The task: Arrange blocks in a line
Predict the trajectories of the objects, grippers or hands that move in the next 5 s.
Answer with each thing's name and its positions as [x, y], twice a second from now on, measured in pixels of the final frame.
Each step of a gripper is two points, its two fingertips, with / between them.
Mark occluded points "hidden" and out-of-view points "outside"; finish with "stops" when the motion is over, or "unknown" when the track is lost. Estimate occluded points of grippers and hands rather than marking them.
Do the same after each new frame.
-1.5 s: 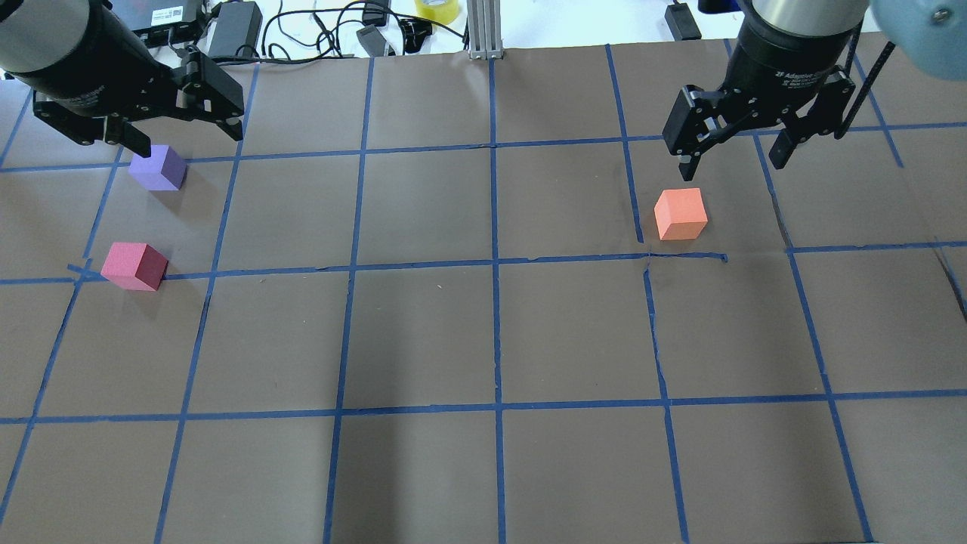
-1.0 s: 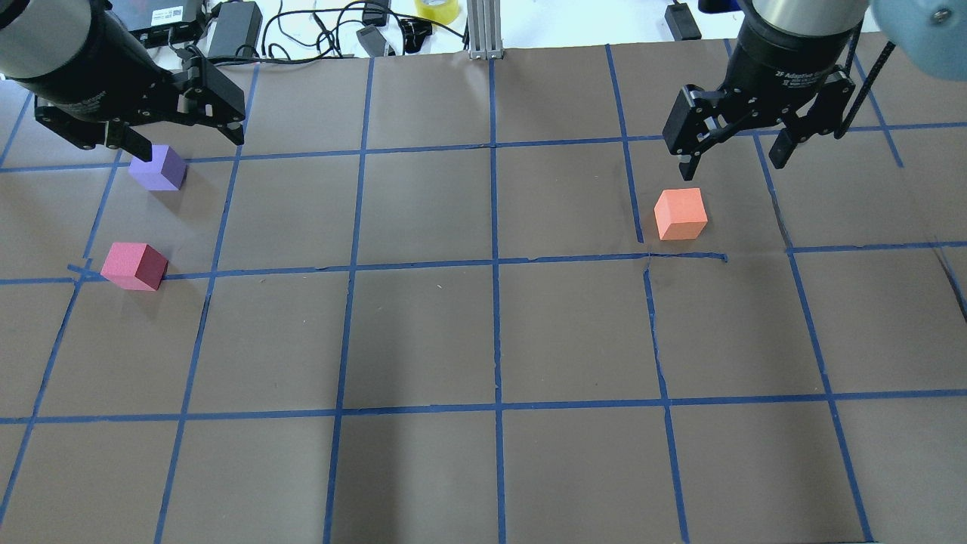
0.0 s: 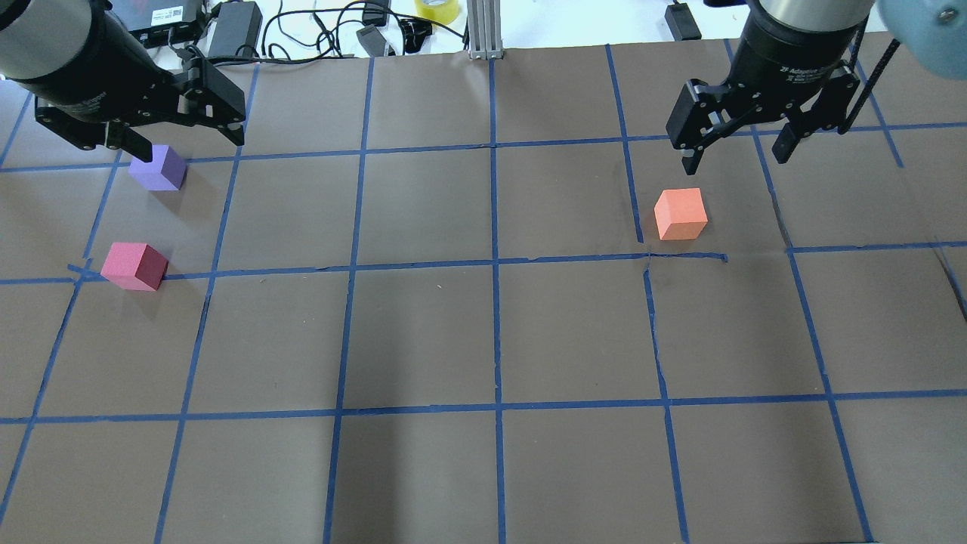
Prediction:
orange block: [680, 215] [680, 215] [680, 215] [680, 215] [680, 215] [680, 215] [680, 215] [680, 215] [680, 215] [678, 213] [637, 198]
robot's left gripper: [155, 154]/[238, 137] [154, 153]/[238, 137] [154, 153]/[238, 137] [155, 154]/[238, 137] [155, 154]/[238, 138] [156, 158]/[239, 141] [157, 161]/[240, 145] [157, 162]/[240, 146] [160, 173]/[242, 157] stops
robot's right gripper: [692, 168]/[775, 158] [694, 172]/[777, 161] [694, 170]/[777, 159] [702, 172]/[779, 162] [704, 163]/[770, 158] [683, 165]/[742, 161] [673, 183]/[728, 180] [668, 198]/[721, 195] [664, 205]/[716, 202] [663, 212]/[703, 210] [633, 189]/[664, 187]

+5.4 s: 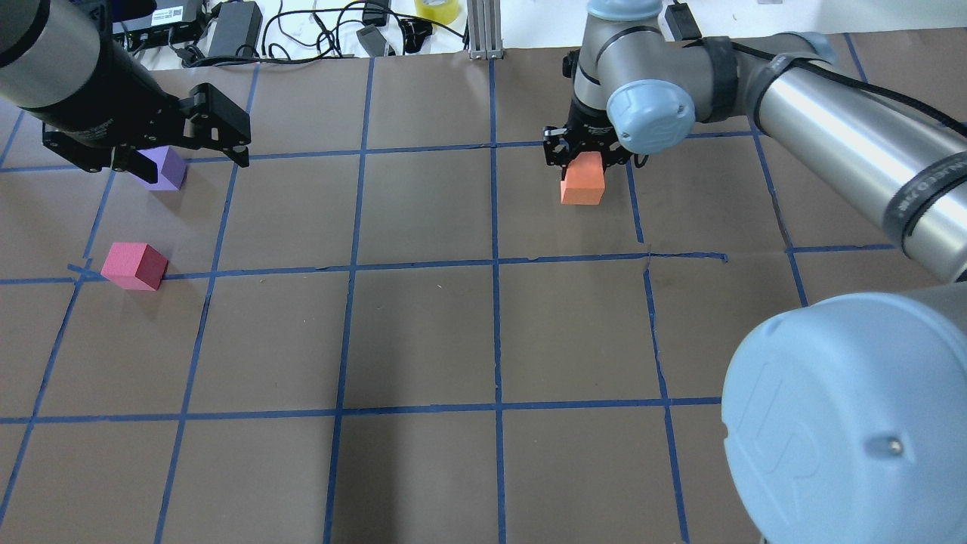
orange block: [582, 178] [511, 189] [479, 201] [460, 208] stops
robot's right gripper: [566, 176]/[597, 176] [496, 186]/[526, 188] [462, 198]/[491, 202] [449, 206]/[479, 210] [436, 184]/[487, 192] [492, 141]/[549, 151] [592, 131]/[658, 128] [663, 158]/[740, 152] [668, 170]/[747, 164] [674, 174]/[756, 167] [679, 184]/[762, 177]

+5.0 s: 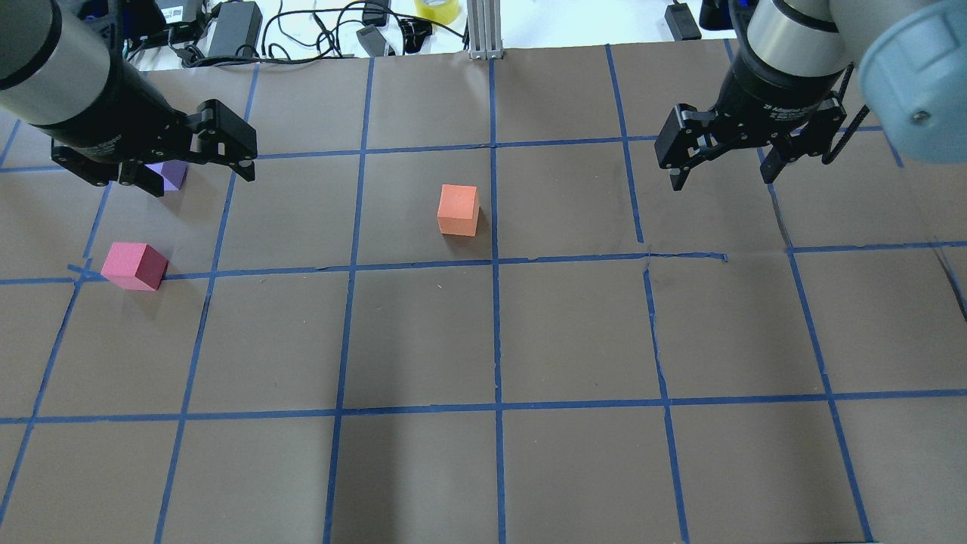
robot's left gripper: [167, 188]/[249, 172] [167, 188]/[249, 172] [167, 188]/[249, 172] [167, 188]/[249, 172] [167, 188]/[249, 173] [168, 188]/[250, 173] [167, 186]/[249, 170] [193, 162]/[268, 146] [287, 122]/[348, 108] [380, 127]/[434, 118] [425, 163]/[475, 158]
robot's right gripper: [679, 183]/[762, 177] [683, 200]/[767, 194] [685, 207]/[769, 201] [684, 210]/[768, 203] [685, 211]/[768, 204] [691, 211]/[775, 203] stops

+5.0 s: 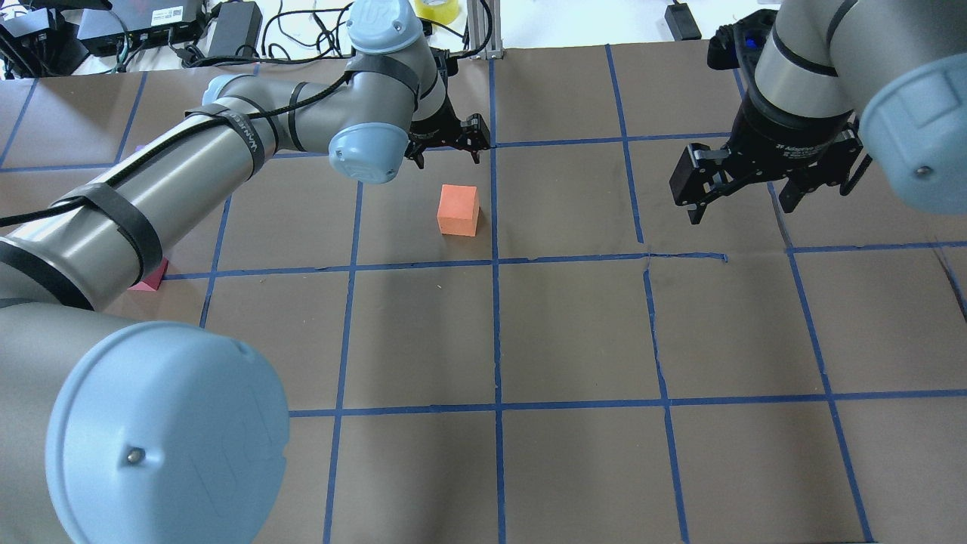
orange block: [458, 210] [458, 210] [410, 188] [357, 163] [276, 142] [214, 153] [164, 170] [134, 186] [143, 201] [151, 215] [151, 215]
robot's left gripper: [424, 163]/[475, 157] [436, 207]/[485, 204] [445, 216]/[477, 215] [396, 181]/[423, 178] [263, 146]/[291, 141] [165, 169]/[193, 166] [122, 181]/[150, 179] [119, 194]/[146, 191] [129, 207]/[155, 204] [127, 217]/[162, 213] [112, 215]/[160, 211]

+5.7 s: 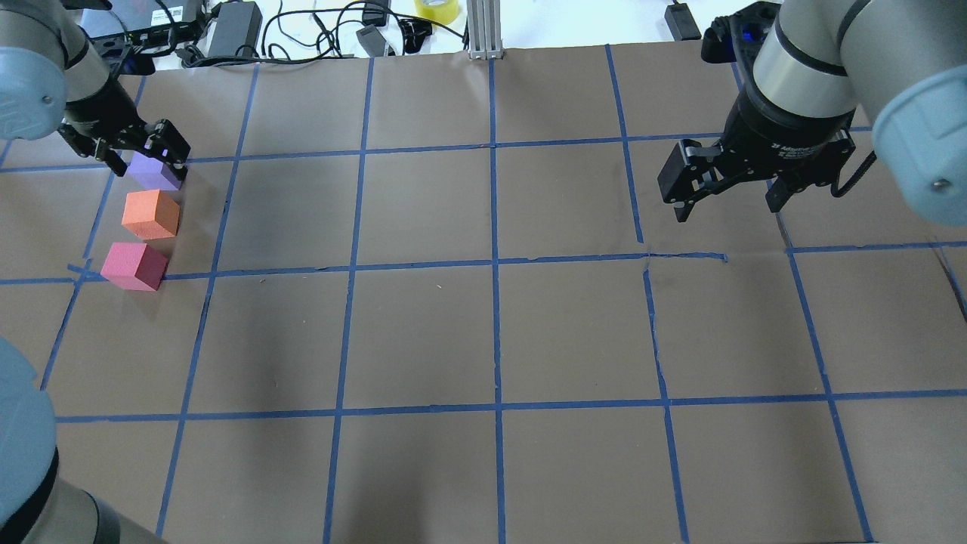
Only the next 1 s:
robot's left gripper: [128, 172]/[184, 175] [201, 160]/[260, 164] [185, 164]/[253, 159]

